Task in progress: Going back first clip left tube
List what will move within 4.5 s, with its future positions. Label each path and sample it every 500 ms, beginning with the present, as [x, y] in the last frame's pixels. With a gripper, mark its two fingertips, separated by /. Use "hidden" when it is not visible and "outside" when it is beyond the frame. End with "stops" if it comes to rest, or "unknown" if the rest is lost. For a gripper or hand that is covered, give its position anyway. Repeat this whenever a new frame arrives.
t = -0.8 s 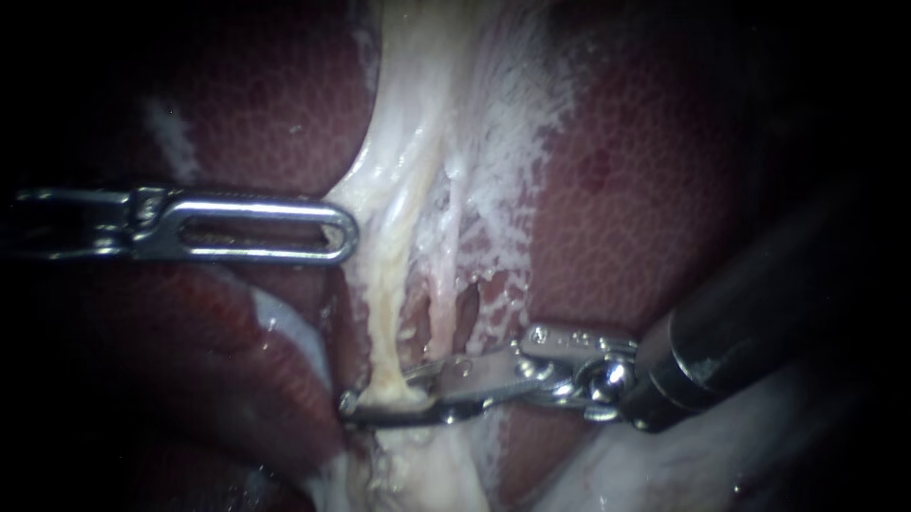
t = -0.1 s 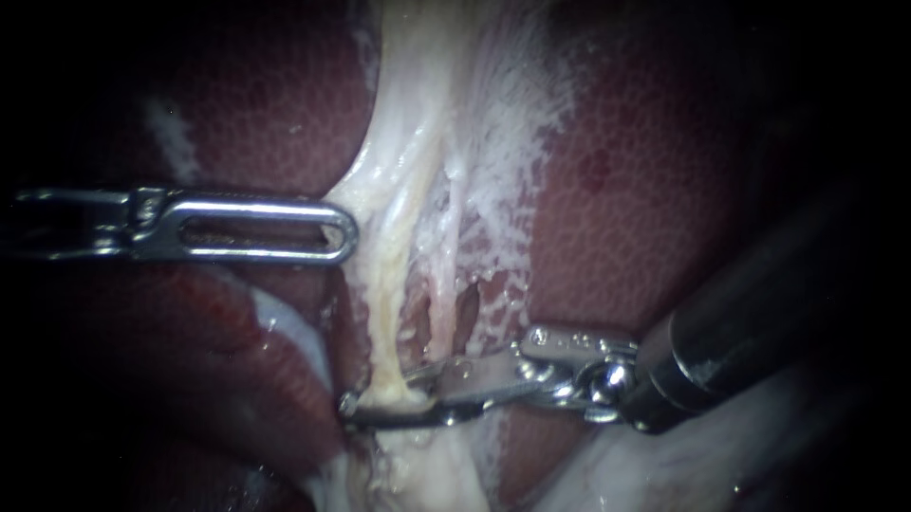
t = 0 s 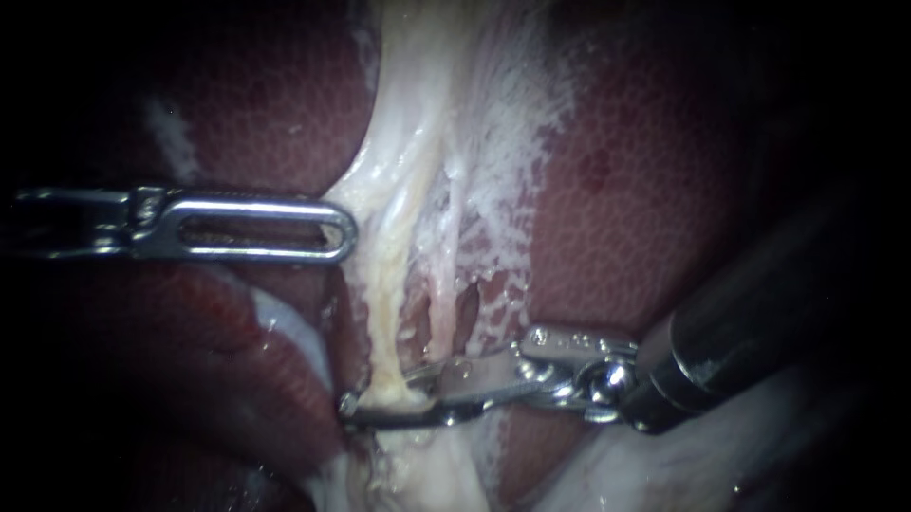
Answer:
yellowish-white tube (cystic duct): [386, 273] [392, 268] [397, 263] [399, 262] [399, 262] [400, 260] [403, 259] [415, 261] [432, 265] [436, 266]
white surgical clip: [396, 405] [396, 399] [396, 395] [404, 394] [404, 394] [406, 392] [408, 391] [413, 392] [419, 393] [421, 393]
left gripper: [357, 235]/[350, 228] [357, 231]/[350, 224] [356, 229]/[349, 222] [353, 225]/[346, 219] [352, 225]/[344, 219] [351, 222]/[344, 216] [352, 221]/[345, 215] [369, 232]/[361, 225] [392, 246]/[384, 239] [397, 246]/[389, 239]
right gripper: [346, 402]/[344, 418] [349, 391]/[348, 440] [349, 383]/[349, 459] [384, 357]/[386, 442] [473, 294]/[477, 388] [530, 254]/[539, 353] [566, 227]/[578, 329] stops

